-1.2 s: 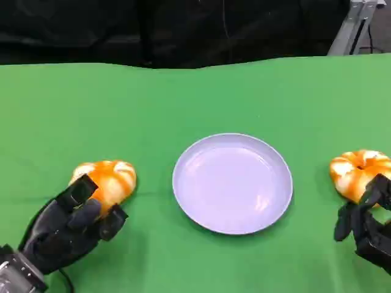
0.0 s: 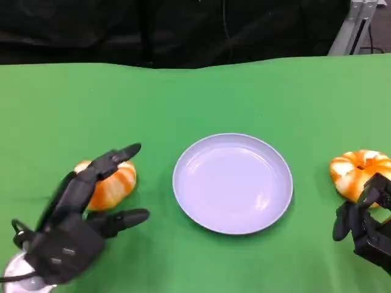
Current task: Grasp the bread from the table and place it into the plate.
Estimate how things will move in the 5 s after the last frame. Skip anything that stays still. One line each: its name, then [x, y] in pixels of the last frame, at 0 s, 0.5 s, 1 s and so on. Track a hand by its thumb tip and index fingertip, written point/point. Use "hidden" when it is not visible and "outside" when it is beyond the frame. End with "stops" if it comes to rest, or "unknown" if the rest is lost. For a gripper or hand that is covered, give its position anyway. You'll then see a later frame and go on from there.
orange and white bread roll: [103, 186] [103, 186] [103, 186] [103, 186] [103, 186] [103, 186] [105, 183] [108, 179] [118, 170] [146, 151] [194, 159]
left black robot hand: [147, 214]/[140, 146] [136, 215]/[135, 146] [122, 213]/[127, 154] [117, 213]/[123, 159] [114, 213]/[119, 162] [111, 212]/[116, 165] [114, 207]/[119, 166] [118, 201]/[121, 167] [130, 191]/[129, 156] [155, 174]/[157, 137] [199, 183]/[207, 146]

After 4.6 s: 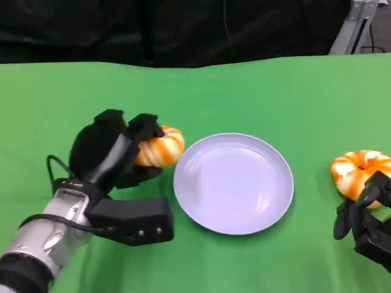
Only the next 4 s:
orange and white bread roll: [152, 146] [205, 162] [236, 172] [243, 177] [240, 189] [238, 197] stops
left black robot hand: [160, 170]/[162, 134] [209, 187]/[218, 149] [237, 198]/[250, 153] [241, 203]/[254, 146] [243, 190]/[254, 133] [228, 194]/[238, 150] [161, 219]/[164, 198] [129, 233]/[115, 225] [126, 236]/[109, 231]

